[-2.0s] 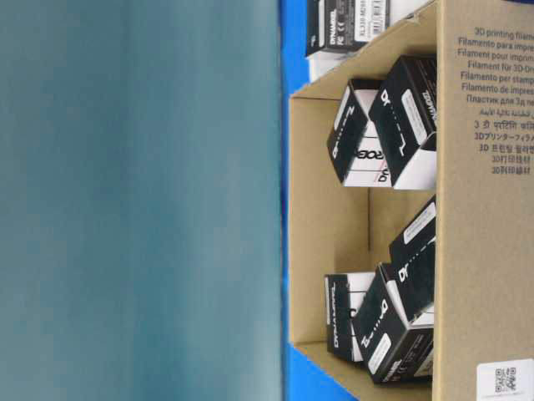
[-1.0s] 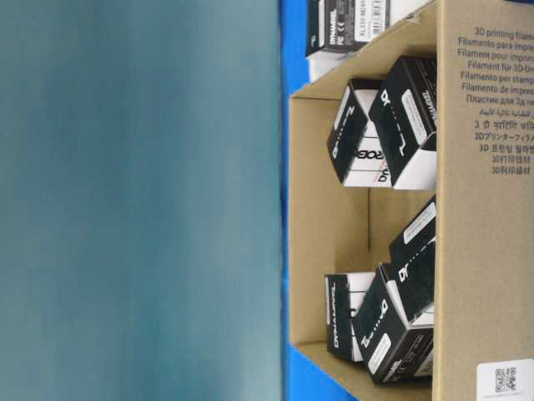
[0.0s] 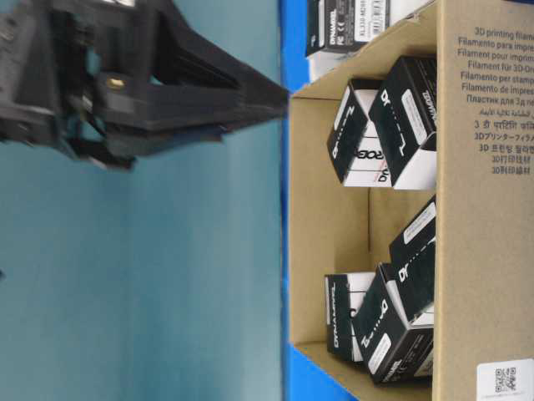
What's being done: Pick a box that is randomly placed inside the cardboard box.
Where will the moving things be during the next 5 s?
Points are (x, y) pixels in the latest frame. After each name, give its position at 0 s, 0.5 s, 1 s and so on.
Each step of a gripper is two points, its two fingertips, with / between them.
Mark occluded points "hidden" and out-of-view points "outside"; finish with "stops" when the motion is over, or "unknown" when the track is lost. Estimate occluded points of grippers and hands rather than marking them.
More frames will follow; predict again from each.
black and white Dynamixel box: (410, 123) (410, 123) (410, 123) (410, 123) (410, 123) (333, 147) (110, 23) hidden hidden hidden hidden
black robot gripper: (289, 102)/(232, 129) (377, 103)/(323, 167) (426, 89)/(370, 169) (446, 84)/(390, 165) (445, 92)/(393, 165) (369, 97)/(336, 169) outside outside outside outside outside

